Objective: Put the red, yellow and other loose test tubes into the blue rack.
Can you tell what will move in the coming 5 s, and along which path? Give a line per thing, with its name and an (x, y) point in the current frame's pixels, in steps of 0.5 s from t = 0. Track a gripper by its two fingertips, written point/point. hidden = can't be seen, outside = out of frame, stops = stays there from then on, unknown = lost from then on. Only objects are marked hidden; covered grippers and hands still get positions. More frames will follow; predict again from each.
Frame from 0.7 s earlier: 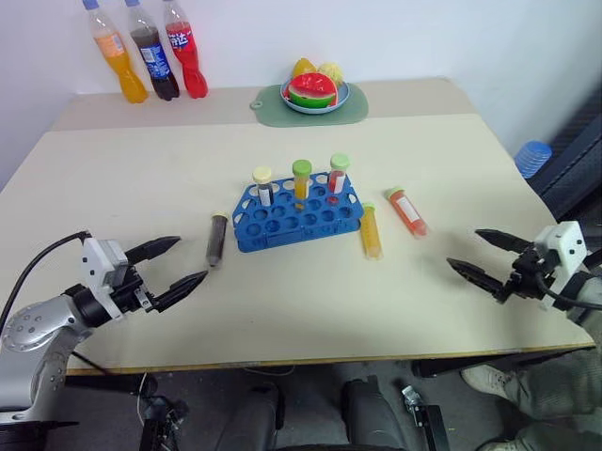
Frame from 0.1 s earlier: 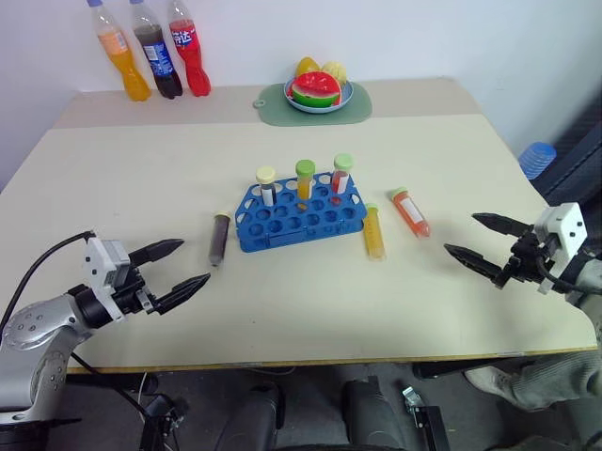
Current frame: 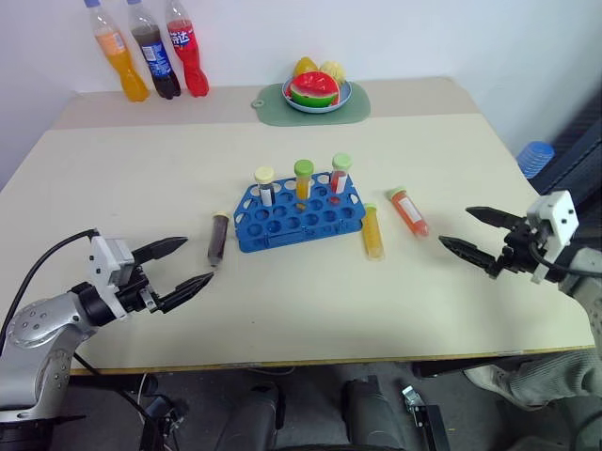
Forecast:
red test tube with green cap: (407, 211) (407, 210) (406, 210) (410, 197) (369, 190) (340, 188) (340, 194) (341, 200) stops
yellow test tube with green cap: (370, 231) (370, 231) (370, 231) (370, 231) (370, 231) (370, 231) (370, 231) (370, 231) (370, 231) (379, 227) (359, 216)
left gripper: (188, 239)/(214, 272) (203, 243)/(228, 280) (218, 248)/(242, 288) (217, 249)/(243, 288) (218, 241)/(245, 279) (219, 240)/(246, 276) (220, 238)/(248, 275) (226, 234)/(254, 271) (243, 244)/(265, 288) (250, 248)/(267, 294) (246, 245)/(264, 289)
right gripper: (466, 209)/(438, 237) (439, 206)/(414, 224) (412, 204)/(390, 211) (412, 188)/(398, 200) (374, 179)/(356, 190) (347, 176)/(327, 185) (349, 172)/(324, 190) (370, 194)/(344, 220) (377, 218)/(359, 227) (375, 216)/(363, 223) (356, 202)/(341, 209)

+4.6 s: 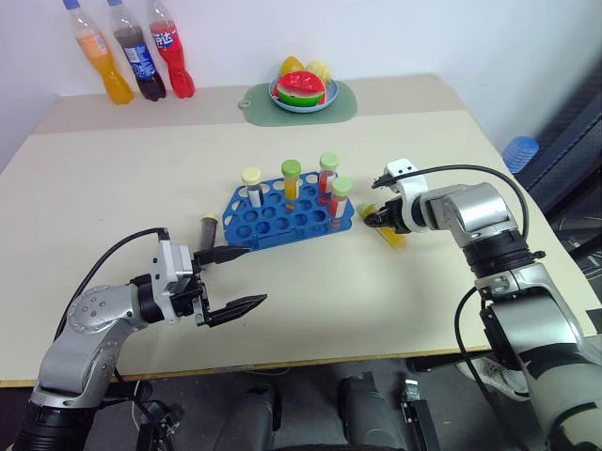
red test tube with green cap: (339, 201) (341, 201) (343, 200) (346, 199) stops
yellow test tube with green cap: (382, 225) (353, 213) (325, 201) (302, 192) (304, 201) (311, 208) stops
dark test tube with cream cap: (214, 240) (214, 240) (214, 240) (214, 240) (214, 240) (214, 240) (214, 240) (214, 240) (223, 235) (250, 212) (271, 202)
left gripper: (251, 249)/(267, 295) (244, 244)/(263, 287) (237, 239)/(258, 280) (231, 235)/(255, 273) (221, 229)/(249, 263) (213, 219)/(223, 238) (218, 208)/(219, 216) (213, 226)/(225, 223) (225, 230)/(234, 232) (256, 203)/(261, 214) (275, 191)/(281, 204)
right gripper: (375, 215)/(364, 222) (351, 199)/(336, 206) (326, 183)/(308, 191) (306, 170)/(285, 179) (310, 172)/(284, 191) (341, 211)/(319, 244) (361, 224)/(349, 268) (359, 215)/(347, 260) (363, 216)/(350, 260) (367, 223)/(350, 262) (368, 230)/(346, 267)

